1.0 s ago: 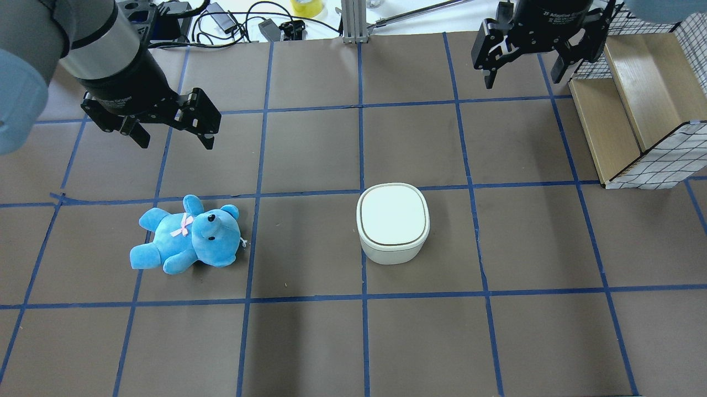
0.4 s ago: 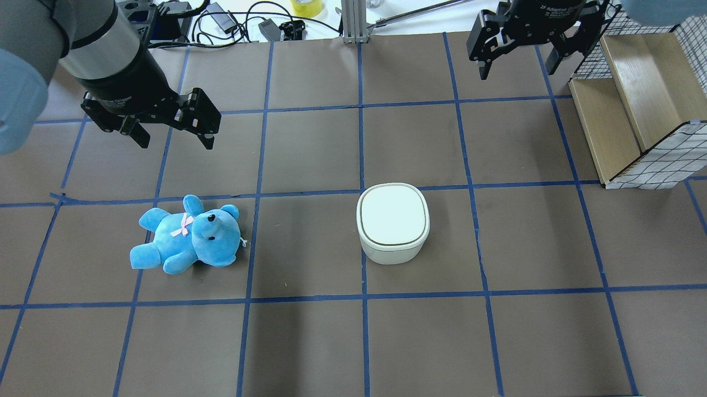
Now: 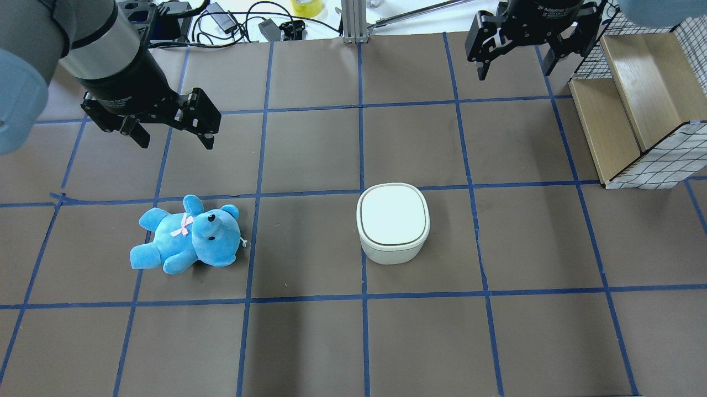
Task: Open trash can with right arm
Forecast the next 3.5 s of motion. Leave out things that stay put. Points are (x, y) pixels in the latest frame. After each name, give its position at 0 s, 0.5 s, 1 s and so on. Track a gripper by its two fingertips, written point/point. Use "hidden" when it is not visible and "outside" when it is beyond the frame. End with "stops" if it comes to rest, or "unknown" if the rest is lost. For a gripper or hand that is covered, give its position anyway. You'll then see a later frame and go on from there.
robot's right gripper: (483, 76)/(542, 72) (469, 94)/(485, 94) (416, 148)/(416, 148) (402, 192)/(402, 192) (404, 210)/(404, 210) (406, 206)/(406, 206) (410, 151)/(448, 151) (464, 94)/(526, 93)

